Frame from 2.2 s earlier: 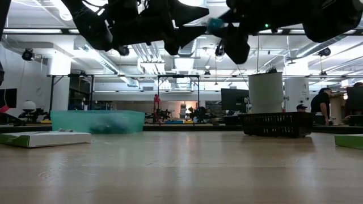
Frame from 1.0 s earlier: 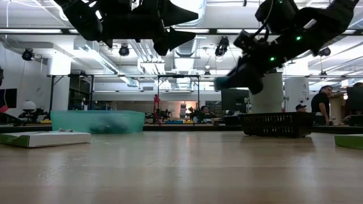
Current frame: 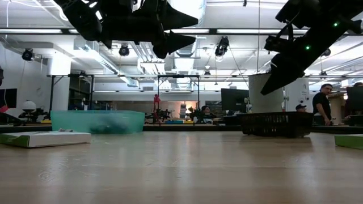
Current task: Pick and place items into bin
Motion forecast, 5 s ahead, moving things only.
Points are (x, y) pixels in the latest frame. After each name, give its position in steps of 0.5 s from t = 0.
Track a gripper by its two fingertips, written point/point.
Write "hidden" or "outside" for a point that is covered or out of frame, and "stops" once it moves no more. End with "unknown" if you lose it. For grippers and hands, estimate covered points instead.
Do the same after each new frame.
robot's left gripper: (195, 39)/(197, 23) (163, 38)/(165, 27) (124, 50)/(118, 43) (105, 63)/(95, 57) (101, 63)/(91, 54) stops
robot's right gripper: (263, 94)/(267, 92) (256, 88)/(261, 87) (255, 89)/(260, 88) (255, 91)/(260, 90) (252, 88)/(257, 88) (246, 71)/(244, 76) (271, 70)/(255, 70) (314, 84)/(285, 81) (336, 114)/(304, 110) outside/(330, 121) outside/(337, 127)

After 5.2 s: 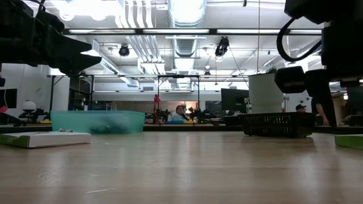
flat white and green box: (353, 141) (353, 141) (356, 142) (322, 142) (280, 117) (258, 53) (260, 16) (264, 9) (259, 15) (254, 20) (248, 29)
robot's left gripper: (101, 65)/(92, 57) (101, 66)/(92, 57) (101, 66)/(92, 57) (101, 65)/(92, 56) (101, 66)/(92, 57) (101, 66)/(92, 57) (101, 66)/(92, 57) (102, 62)/(92, 51) (103, 50)/(94, 36) (103, 43)/(91, 28) (109, 64)/(102, 53)
robot's right gripper: outside/(339, 132) outside/(336, 146) outside/(358, 149) (333, 146)/(332, 146) (277, 129)/(276, 129) (251, 49)/(251, 49) (257, 16)/(257, 16) (256, 8)/(256, 8) (256, 15)/(256, 15) (250, 27)/(250, 27) (248, 30)/(248, 30)

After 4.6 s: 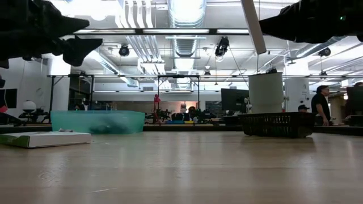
flat white and green box: (253, 22) (247, 31) (241, 44) (239, 59) (239, 61) (240, 63) (240, 63) (239, 64) (237, 67) (236, 69) (234, 72)
robot's left gripper: (104, 47)/(93, 33) (110, 63)/(107, 51) (126, 65)/(125, 51) (165, 59)/(167, 46) (199, 58)/(205, 44) (209, 49)/(216, 33) (219, 56)/(229, 41) (218, 58)/(230, 45) (214, 64)/(227, 56) (218, 66)/(224, 62) (221, 63)/(221, 62)
robot's right gripper: (249, 28)/(249, 28) (248, 32)/(248, 32) (244, 50)/(244, 50) (246, 59)/(246, 59) (246, 60)/(246, 60) stops

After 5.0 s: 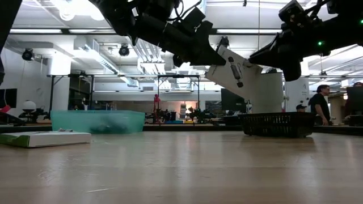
flat white and green box: (234, 72) (205, 67) (148, 50) (96, 38) (37, 37) (2, 36) hidden hidden hidden hidden hidden
robot's left gripper: (221, 63)/(221, 62) (199, 51)/(199, 51) (144, 38)/(144, 37) (98, 26)/(98, 25) (41, 13)/(41, 11) outside outside outside outside outside outside
robot's right gripper: (248, 61)/(249, 60) (255, 63)/(258, 59) (254, 61)/(257, 57) (247, 59)/(249, 56) stops

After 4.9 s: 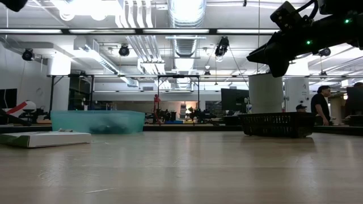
flat white and green box: (44, 139) (44, 139) (44, 139) (44, 139) (45, 139) (49, 139) (64, 113) (39, 68) hidden hidden hidden
robot's left gripper: outside (53, 58)/(51, 57) (79, 102)/(69, 106) (78, 116)/(65, 120) (74, 132)/(58, 139) (70, 138)/(70, 138) (83, 112)/(82, 112) (59, 67)/(58, 67) outside outside outside
robot's right gripper: (247, 59)/(248, 57) (247, 59)/(248, 57) (247, 60)/(248, 58) (248, 66)/(250, 64) stops

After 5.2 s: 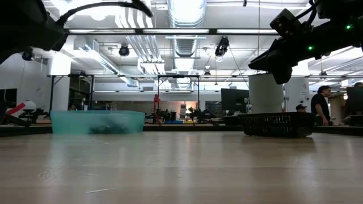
robot's left gripper: outside (68, 52)/(57, 53) (151, 2)/outside (144, 35)/(143, 34) (107, 40)/(107, 39) (90, 57)/(90, 57) (89, 60)/(89, 60) (90, 63)/(90, 63) (90, 63)/(90, 63) stops
robot's right gripper: (248, 66)/(250, 64) (248, 66)/(250, 64) (248, 66)/(250, 65) (249, 69)/(250, 67) (248, 72)/(249, 70) (244, 73)/(244, 72) (257, 73)/(257, 73) (270, 54)/(270, 54) (271, 40)/(271, 40) (285, 37)/(285, 37) (288, 52)/(288, 52)

